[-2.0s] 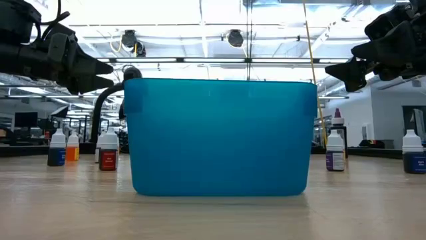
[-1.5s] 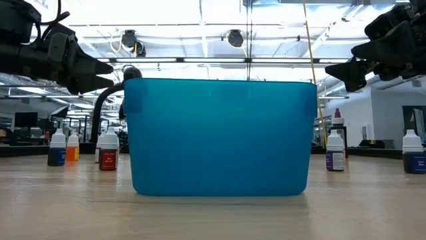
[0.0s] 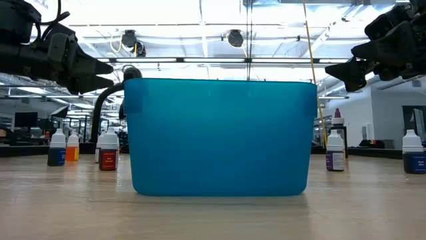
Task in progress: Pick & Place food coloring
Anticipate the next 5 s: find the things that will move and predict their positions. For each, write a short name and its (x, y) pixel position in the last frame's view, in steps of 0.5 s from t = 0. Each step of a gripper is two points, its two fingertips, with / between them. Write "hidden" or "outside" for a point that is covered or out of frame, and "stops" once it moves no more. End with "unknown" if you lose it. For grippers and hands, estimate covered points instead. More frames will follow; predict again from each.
robot's right gripper: (348, 57)/(327, 73) (349, 57)/(327, 73) (349, 57)/(327, 73) (348, 57)/(327, 73) (348, 57)/(327, 73) (345, 39)/(327, 66) (340, 37)/(324, 64) (340, 37)/(324, 63) (314, 20)/(317, 42) (323, 67)/(325, 91) (391, 99)/(400, 117)

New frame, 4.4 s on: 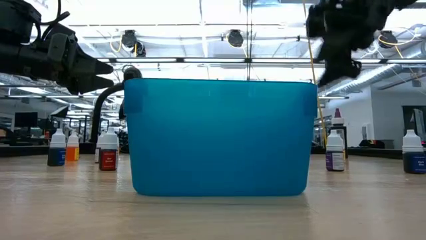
blue-label food coloring bottle: (414, 153) (414, 153) (414, 153) (414, 153) (414, 151) (388, 125) (284, 25) (217, 8) hidden hidden hidden
robot's right gripper: (309, 54)/(312, 76) (378, 95)/(387, 113) (401, 146)/(407, 149) (401, 167)/(410, 165) (405, 167)/(410, 165) (374, 149)/(375, 149) (272, 13)/(271, 20) outside (197, 96)/(198, 96) (219, 171)/(218, 168) (216, 168)/(214, 159)

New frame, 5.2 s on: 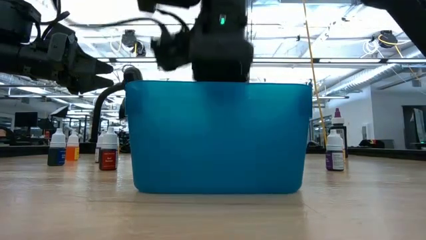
robot's right gripper: (222, 139)/(222, 133) (286, 60)/(287, 65) (334, 114)/(337, 112) (319, 140)/(324, 138) (325, 159)/(329, 157) (324, 158)/(324, 158) (259, 54)/(260, 57) outside (227, 91)/(227, 91) (251, 156)/(249, 154) (252, 161)/(250, 155)

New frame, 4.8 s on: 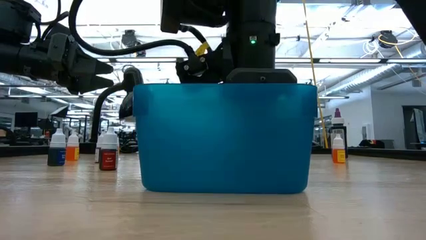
orange food coloring bottle: (339, 150) (339, 150) (339, 150) (339, 150) (339, 150) (339, 150) (339, 150) (328, 138) (271, 76) (215, 14) hidden
robot's right gripper: (251, 160)/(250, 157) (258, 162)/(256, 157) (252, 102)/(253, 103) (313, 61)/(313, 61) (338, 103)/(338, 101) (329, 139)/(330, 138) (332, 152)/(333, 151) (328, 148)/(328, 147) (263, 45)/(263, 47) (208, 21)/(208, 24) (215, 108)/(213, 108)

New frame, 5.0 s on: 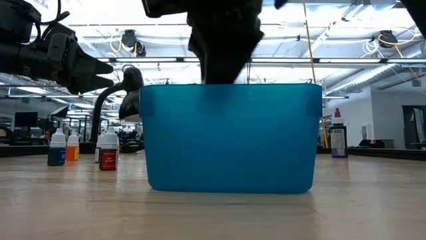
robot's right gripper: (215, 108)/(213, 108) (259, 157)/(255, 155) (266, 168)/(255, 159) (258, 85)/(250, 90) (277, 68)/(272, 66) (282, 120)/(277, 117) (280, 140)/(274, 135) (279, 152)/(274, 147) (281, 153)/(276, 149) (285, 147)/(283, 146) (245, 51)/(243, 53)

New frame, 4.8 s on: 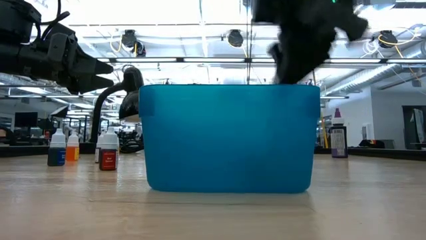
robot's right gripper: (270, 94)/(268, 94) (224, 30)/(223, 33) (188, 36)/(187, 38) (195, 119)/(194, 118) (194, 150)/(192, 148) (196, 144)/(191, 140) (225, 30)/(224, 34) (269, 48)/(273, 50) (288, 109)/(289, 109) (279, 131)/(282, 130) (270, 132)/(271, 132)

